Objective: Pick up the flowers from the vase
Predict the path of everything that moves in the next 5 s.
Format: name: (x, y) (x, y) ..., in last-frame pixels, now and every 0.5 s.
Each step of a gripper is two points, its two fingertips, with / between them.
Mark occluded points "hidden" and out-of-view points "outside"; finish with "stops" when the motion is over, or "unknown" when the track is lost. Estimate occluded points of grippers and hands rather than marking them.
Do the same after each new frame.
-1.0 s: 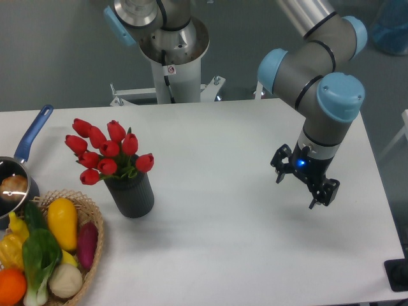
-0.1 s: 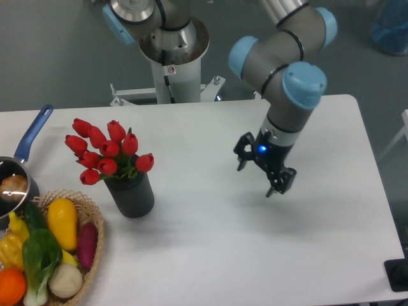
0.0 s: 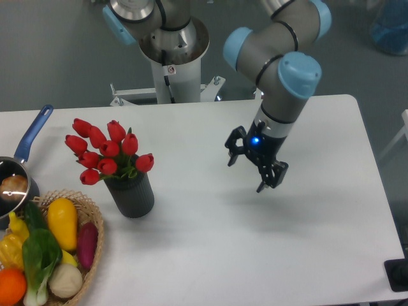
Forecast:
red tulip bouquet: (110, 156) (110, 156) (110, 156) (109, 157) (108, 164) (107, 163) (103, 156) (110, 143) (119, 128) (140, 117) (193, 120)
dark ribbed cylindrical vase: (129, 188) (129, 188) (129, 188) (129, 188) (127, 188) (119, 188) (117, 186) stops
gripper: (258, 189)/(231, 165) (226, 183)/(197, 158) (192, 180)/(164, 152) (150, 183)/(130, 151) (127, 181)/(119, 163) (124, 171)/(124, 170) (119, 166)/(118, 165) (118, 156)/(118, 155) (126, 139)/(125, 138) (145, 132)/(144, 131) (199, 127)/(198, 126)

